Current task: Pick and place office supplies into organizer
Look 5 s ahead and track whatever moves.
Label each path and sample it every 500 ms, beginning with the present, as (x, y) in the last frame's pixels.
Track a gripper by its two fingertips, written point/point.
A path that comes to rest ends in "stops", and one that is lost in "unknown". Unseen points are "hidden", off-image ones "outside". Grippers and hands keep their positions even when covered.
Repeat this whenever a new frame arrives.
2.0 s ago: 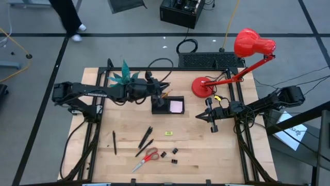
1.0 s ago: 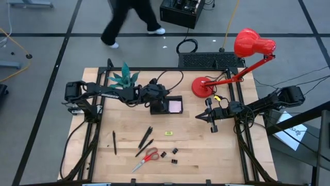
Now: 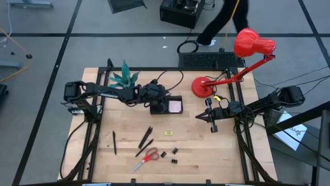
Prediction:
robot's left gripper: (169, 92)/(170, 95) (153, 95)/(154, 99) (147, 119)/(149, 123) (149, 139)/(150, 143) (151, 141)/(152, 145) (151, 142)/(152, 145) (155, 142)/(156, 146) (147, 133)/(149, 136) (147, 126)/(149, 129) stops

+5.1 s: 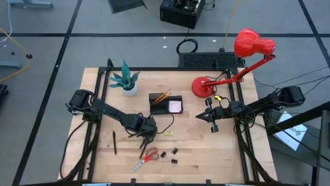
black pen: (139, 133) (140, 132) (143, 127) hidden hidden hidden hidden hidden (159, 98) stops
robot's left gripper: (146, 128)/(147, 131) (147, 126)/(147, 127) (152, 118)/(152, 118) (164, 99)/(164, 100) (167, 87)/(167, 88) (168, 92)/(168, 93) (166, 93)/(167, 94) (167, 91)/(168, 93) (150, 97)/(151, 100) (121, 128)/(123, 130) (117, 138)/(119, 139)

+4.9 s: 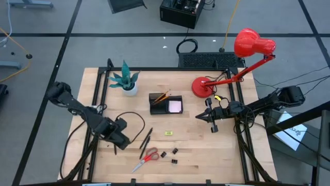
black pen: (114, 143) (114, 143) hidden hidden (124, 138) (125, 138) (125, 138) (125, 138) (126, 138) (128, 137) (129, 136)
robot's left gripper: (118, 136)/(120, 138) (114, 140)/(117, 142) (112, 141)/(120, 142) (117, 139)/(122, 140) (128, 131)/(130, 133) (130, 131)/(132, 133) (134, 130)/(135, 133) (134, 128)/(135, 130) (129, 131)/(132, 137) (129, 132)/(131, 136) (134, 130)/(134, 131)

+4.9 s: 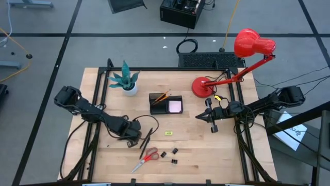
black pen: (128, 137) (133, 132) (154, 104) hidden hidden hidden (158, 100) stops
robot's left gripper: (133, 131)/(133, 132) (145, 124)/(146, 125) (160, 96)/(160, 97) (164, 91)/(164, 92) (163, 94)/(164, 95) (163, 94)/(165, 98) (152, 93)/(154, 97) (148, 124)/(149, 126) (146, 126)/(150, 132) (147, 127)/(152, 134) (148, 130)/(150, 134)

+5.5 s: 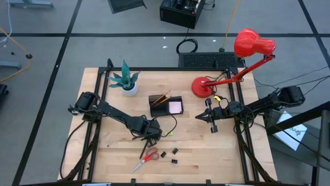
black pen: (144, 135) (152, 122) (165, 102) (161, 97) (157, 99) stops
robot's left gripper: (151, 129)/(151, 130) (167, 115)/(167, 117) (170, 98)/(170, 100) (166, 95)/(166, 96) (161, 94)/(161, 96) (160, 93)/(161, 96) (162, 91)/(164, 96) (150, 120)/(152, 123) (146, 133)/(150, 138) (145, 136)/(150, 141) (144, 138)/(148, 143)

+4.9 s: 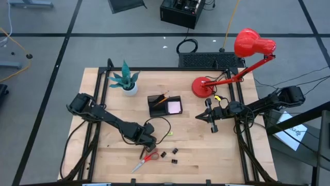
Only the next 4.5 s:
black pen: (145, 148) (139, 145) (147, 137) (164, 125) (169, 124) (170, 123) (171, 123) (173, 121) (175, 120) (168, 104)
robot's left gripper: (145, 137)/(149, 143) (146, 140)/(147, 141) (157, 137)/(157, 138) (169, 105)/(169, 106) (169, 119)/(169, 122) (174, 123)/(173, 130) (171, 121)/(170, 126) (171, 125)/(171, 126) (178, 122)/(178, 122) (172, 102)/(172, 104)

